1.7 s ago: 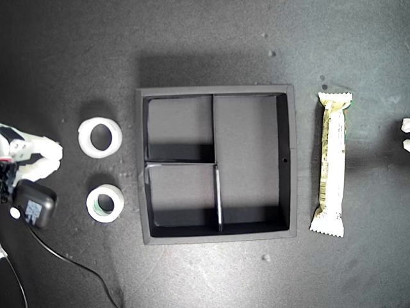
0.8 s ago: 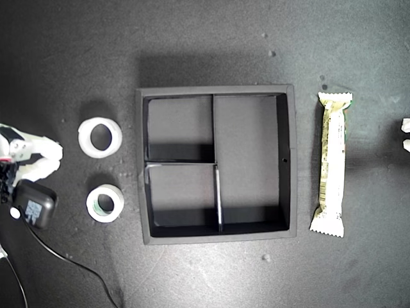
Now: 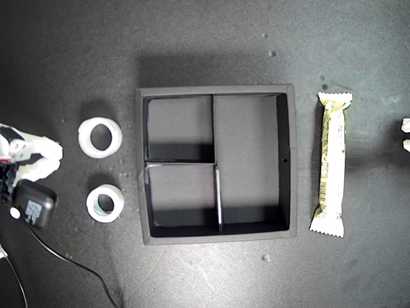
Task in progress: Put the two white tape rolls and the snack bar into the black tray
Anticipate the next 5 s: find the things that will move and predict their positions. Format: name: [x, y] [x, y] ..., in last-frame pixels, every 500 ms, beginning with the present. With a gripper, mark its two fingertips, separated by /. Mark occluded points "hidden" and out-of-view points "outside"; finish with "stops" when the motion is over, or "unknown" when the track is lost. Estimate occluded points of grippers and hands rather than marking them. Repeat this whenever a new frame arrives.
large white tape roll: [100, 137] [100, 137] [100, 137] [100, 137] [100, 137] [104, 135] [110, 132] [121, 129] [151, 127] [170, 132] [184, 123]
yellow wrapped snack bar: [332, 164] [332, 164] [332, 164] [332, 164] [332, 164] [332, 164] [332, 164] [332, 164] [332, 165] [334, 167] [332, 199]
robot's left gripper: [50, 161]/[50, 161] [55, 161]/[55, 161] [67, 172]/[67, 170] [78, 164]/[85, 151] [87, 158]/[96, 144] [87, 151]/[89, 149] [89, 146]/[90, 144] [115, 144]/[117, 143] [142, 142]/[143, 140] [159, 147]/[161, 145] [171, 142]/[172, 141]
robot's right gripper: [405, 144]/[405, 137] [403, 137]/[403, 137] [388, 134]/[388, 134] [394, 176]/[394, 175] [392, 179]/[393, 178] [392, 180]/[392, 178] [396, 178]/[399, 166] [379, 173]/[363, 164] [344, 183]/[328, 176] [331, 181]/[323, 178] [334, 208]/[329, 208]

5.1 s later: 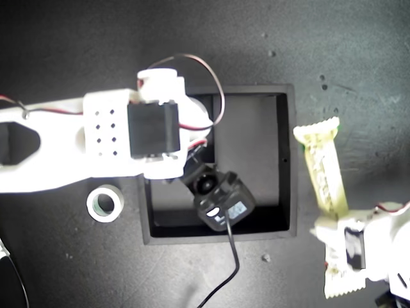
large white tape roll: [186, 119] hidden hidden [176, 117] stops
small white tape roll: [105, 203] [105, 203] [105, 203] [105, 203] [105, 203] [102, 201] [99, 199] [95, 196] [110, 208] [167, 205] [178, 194]
yellow wrapped snack bar: [331, 207] [297, 206] [263, 205] [258, 171] stops
robot's left gripper: [170, 138]/[171, 136] [166, 135]/[167, 133] [162, 135]/[171, 124] [118, 155]/[131, 139] [75, 236]/[83, 224] [95, 232]/[102, 221] [99, 226]/[105, 215] [94, 210]/[96, 206] [91, 218]/[92, 216] [172, 228]/[173, 226] [169, 208]/[170, 207]
robot's right gripper: [330, 223]/[324, 224] [281, 240]/[276, 242] [276, 222]/[253, 226] [318, 205]/[288, 208] [375, 173]/[375, 173] outside outside outside outside [392, 149]/[392, 148] [385, 157]/[385, 157]

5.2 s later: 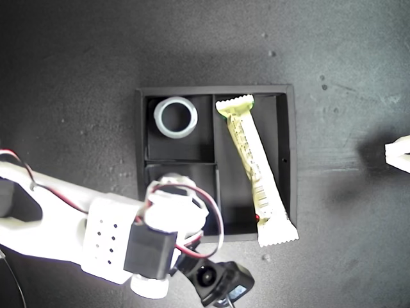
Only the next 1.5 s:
robot's left gripper: [169, 209]/[176, 198] [119, 202]/[125, 191] [41, 167]/[41, 166] [55, 166]/[55, 165]
robot's right gripper: [385, 157]/[385, 157] [386, 151]/[386, 151] [405, 155]/[405, 155] [405, 156]/[405, 156]

